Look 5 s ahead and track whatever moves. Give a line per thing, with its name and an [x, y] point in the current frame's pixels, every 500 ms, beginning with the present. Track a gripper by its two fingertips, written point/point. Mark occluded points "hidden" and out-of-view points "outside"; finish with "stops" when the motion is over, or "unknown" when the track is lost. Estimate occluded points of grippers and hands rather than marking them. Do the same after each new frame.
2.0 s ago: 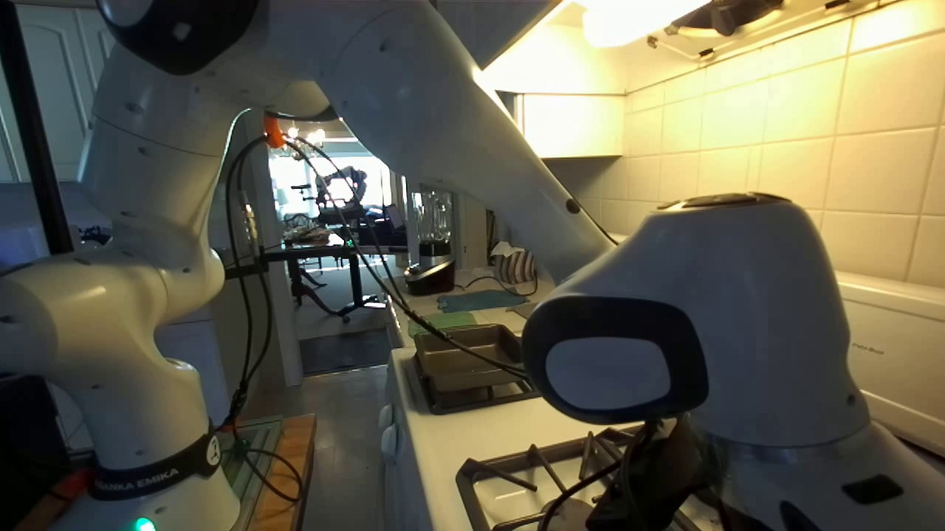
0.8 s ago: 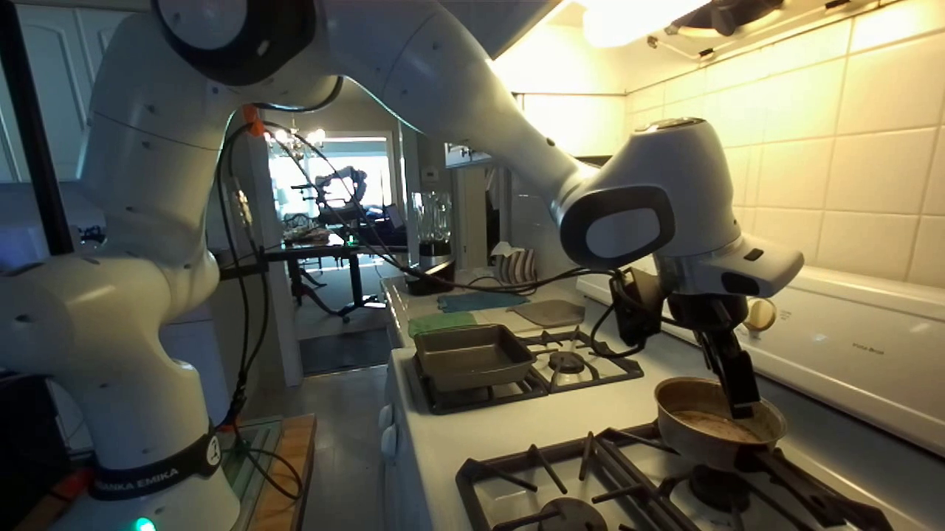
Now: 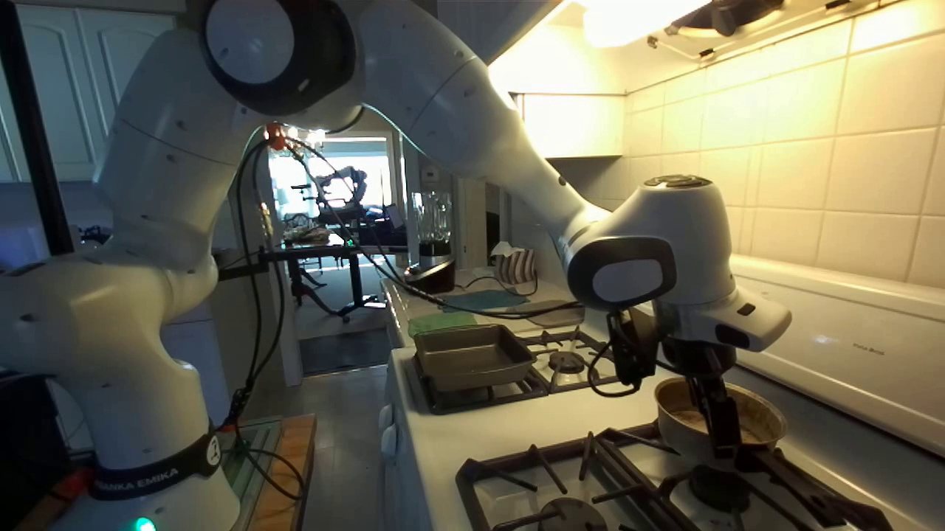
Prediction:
small metal saucepan with black handle: [729, 431] [729, 431] [727, 429] [713, 420] [710, 418] [702, 415] [684, 408] [647, 415] [620, 433] [606, 454] [599, 466]
gripper: [722, 456]/[701, 408] [719, 468]/[702, 423] [713, 462]/[706, 442] [709, 454]/[708, 451] [709, 454]/[708, 451] [706, 451]/[705, 448] [689, 444]/[687, 441] [659, 449]/[656, 446] [644, 470]/[641, 466] [642, 501]/[638, 497] [639, 514]/[635, 511]

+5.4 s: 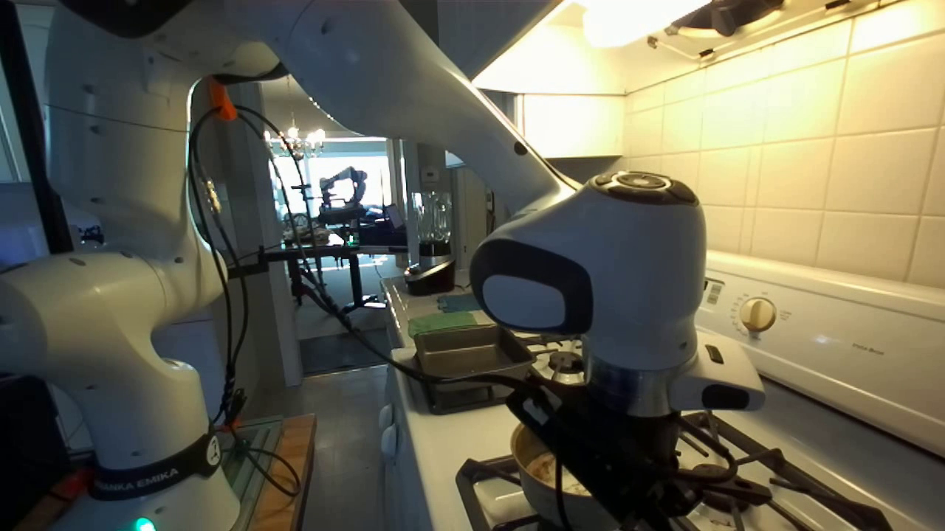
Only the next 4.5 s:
gripper: [632, 516]/[628, 513] [634, 522]/[631, 518] [639, 528]/[636, 524] [638, 529]/[634, 525] outside/[635, 530] outside outside outside/[592, 497] outside/[605, 463] [649, 498]/[620, 432]

